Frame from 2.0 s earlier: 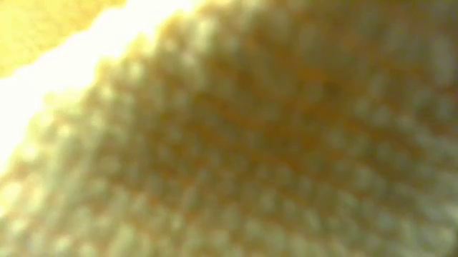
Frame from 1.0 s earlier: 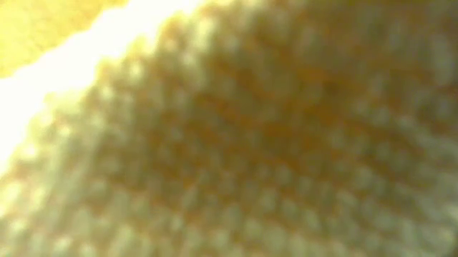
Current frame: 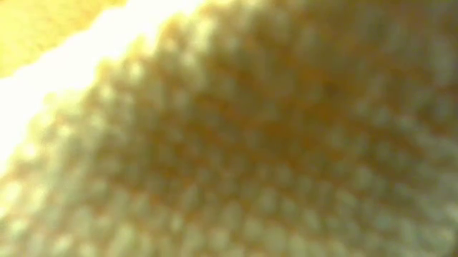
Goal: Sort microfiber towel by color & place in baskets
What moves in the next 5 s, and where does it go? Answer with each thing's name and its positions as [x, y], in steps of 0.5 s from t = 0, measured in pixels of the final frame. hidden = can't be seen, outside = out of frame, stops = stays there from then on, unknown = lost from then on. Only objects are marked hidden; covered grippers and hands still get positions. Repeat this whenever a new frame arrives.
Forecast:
pale yellow microfiber towel: [238, 133] [238, 133] [238, 133] [247, 135] stops

